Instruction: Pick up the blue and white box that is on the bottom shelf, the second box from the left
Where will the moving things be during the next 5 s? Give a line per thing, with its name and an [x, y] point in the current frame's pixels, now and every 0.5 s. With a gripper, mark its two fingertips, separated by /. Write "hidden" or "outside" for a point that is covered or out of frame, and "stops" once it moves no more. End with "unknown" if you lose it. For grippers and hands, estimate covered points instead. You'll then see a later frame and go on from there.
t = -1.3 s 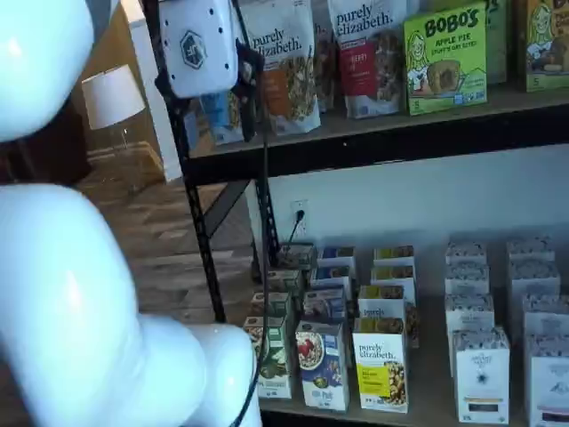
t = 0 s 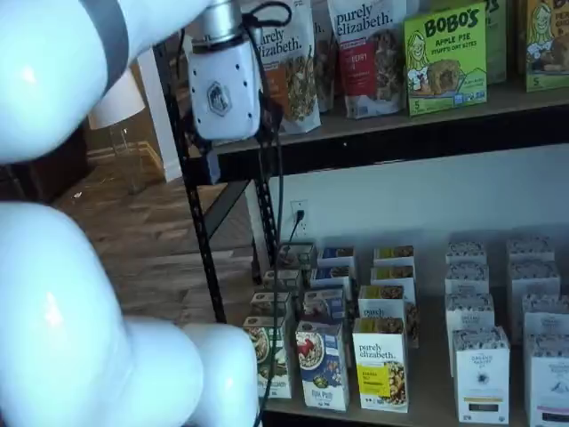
gripper: [217, 178]/[266, 175] [233, 209]/[280, 207] [246, 243]/[291, 243] [251, 274]/[295, 275] [254, 299]/[296, 303] [258, 321]/[298, 323] [260, 333]/[299, 333] [262, 333]/[300, 333] [264, 325]/[301, 325] [269, 327]/[305, 328] [277, 328]/[312, 329]

